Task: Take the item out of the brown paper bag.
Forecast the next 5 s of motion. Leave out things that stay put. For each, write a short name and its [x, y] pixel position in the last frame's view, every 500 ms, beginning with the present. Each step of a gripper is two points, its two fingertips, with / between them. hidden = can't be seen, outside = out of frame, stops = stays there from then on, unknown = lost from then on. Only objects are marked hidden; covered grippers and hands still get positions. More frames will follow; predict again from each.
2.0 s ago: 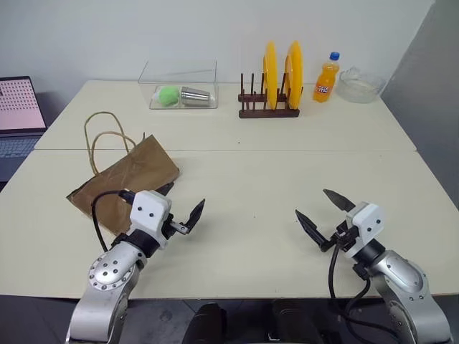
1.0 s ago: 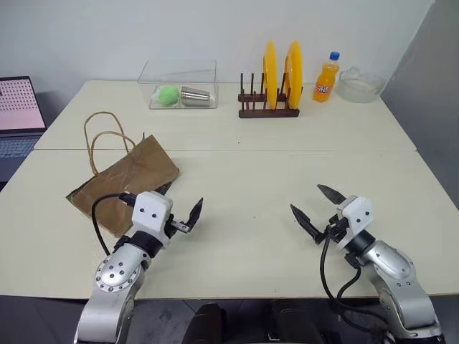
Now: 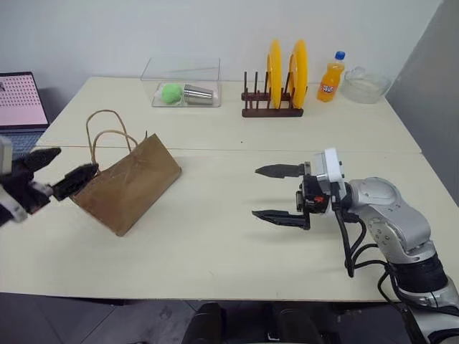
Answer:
brown paper bag: [125, 182] [125, 182] [130, 177] [153, 151] [205, 140] [232, 147] [242, 143] [239, 146] stops
left gripper: [61, 149]/[99, 165] [89, 126]/[117, 145] [117, 120]/[124, 126] [156, 80]/[159, 84] [214, 74]/[215, 78] [255, 81]/[256, 84] [261, 79]/[262, 82] [252, 84]/[253, 87] [244, 82]/[246, 95] [210, 94]/[218, 113] [191, 133]/[203, 154]
right gripper: [255, 171]/[252, 212] [259, 172]/[254, 215] [265, 175]/[257, 216] [275, 173]/[264, 212] [287, 180]/[273, 215] [293, 189]/[275, 220] [294, 189]/[275, 219] [291, 188]/[272, 218] [288, 186]/[268, 216] [285, 186]/[266, 217] [290, 120]/[269, 149]

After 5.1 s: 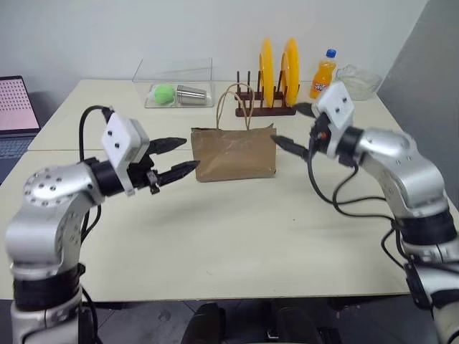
brown paper bag: [237, 148] [235, 149] [233, 153] [234, 169] [236, 203] [240, 201] [240, 201] [240, 199] [240, 194] [241, 189] [242, 187]
left gripper: [187, 140]/[200, 162] [181, 157]/[197, 177] [176, 172]/[193, 192] [179, 193]/[192, 215] [190, 202]/[198, 231] [220, 209]/[217, 251] [242, 216]/[231, 252] [252, 216]/[242, 244] [255, 209]/[250, 227] [258, 203]/[259, 210] [258, 193]/[258, 198]
right gripper: [291, 107]/[270, 135] [277, 104]/[262, 123] [265, 119]/[252, 131] [267, 140]/[252, 153] [270, 164]/[257, 182] [278, 213]/[275, 238] [281, 230]/[274, 260] [277, 230]/[271, 260] [265, 231]/[262, 261] [253, 231]/[253, 263] [245, 241]/[246, 260]

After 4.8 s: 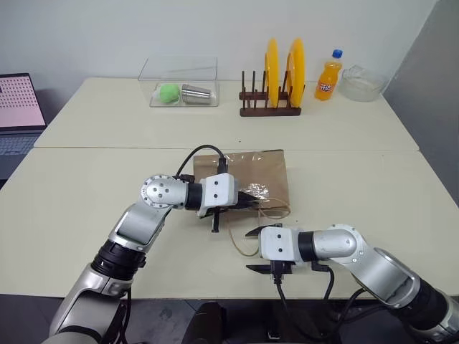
brown paper bag: [242, 188] [242, 186] [242, 178] [243, 177] [242, 176] [242, 176] [242, 176] [240, 173] [237, 172] [238, 170] [240, 169]
cola bottle with red cap: hidden hidden [238, 180] [238, 180] [238, 180] [238, 180] [239, 180] [238, 178] [235, 174] [230, 174] [266, 117]
left gripper: [259, 199]/[260, 204] [256, 186]/[257, 190] [257, 125]/[258, 130] [261, 127]/[262, 131] [261, 129]/[261, 133] [260, 126]/[260, 130] [258, 120]/[259, 124] [257, 116]/[258, 120] [250, 119]/[251, 122] stops
right gripper: [245, 236]/[245, 266] [247, 248]/[247, 252] [245, 248]/[245, 252] [254, 237]/[254, 253] [245, 189]/[242, 207] [233, 173]/[231, 192] [232, 173]/[231, 191] [231, 173]/[231, 190] [231, 167]/[232, 186] [234, 163]/[236, 189] [278, 111]/[269, 148]

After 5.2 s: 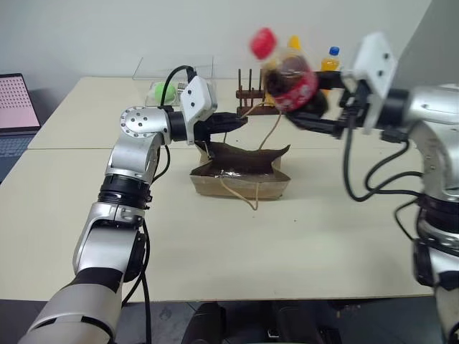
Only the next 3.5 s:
brown paper bag: [241, 169] [240, 169] [239, 169] [237, 168] [240, 166] [240, 161] [240, 159] [244, 159]
cola bottle with red cap: [292, 79] [325, 122] [327, 164] [325, 164] [325, 163] [325, 163] [326, 163] [328, 165]
left gripper: [247, 118]/[248, 121] [243, 117]/[244, 121] [244, 118]/[245, 122] [245, 118]/[245, 122] [242, 118]/[243, 121] [228, 106]/[237, 122] [184, 103]/[207, 127] [154, 163]/[185, 174]
right gripper: [305, 77]/[289, 120] [332, 118]/[321, 145] [333, 158]/[331, 174] [340, 155]/[336, 176] [331, 120]/[300, 160] [305, 151]/[276, 182] [306, 148]/[278, 178] [318, 153]/[289, 176]

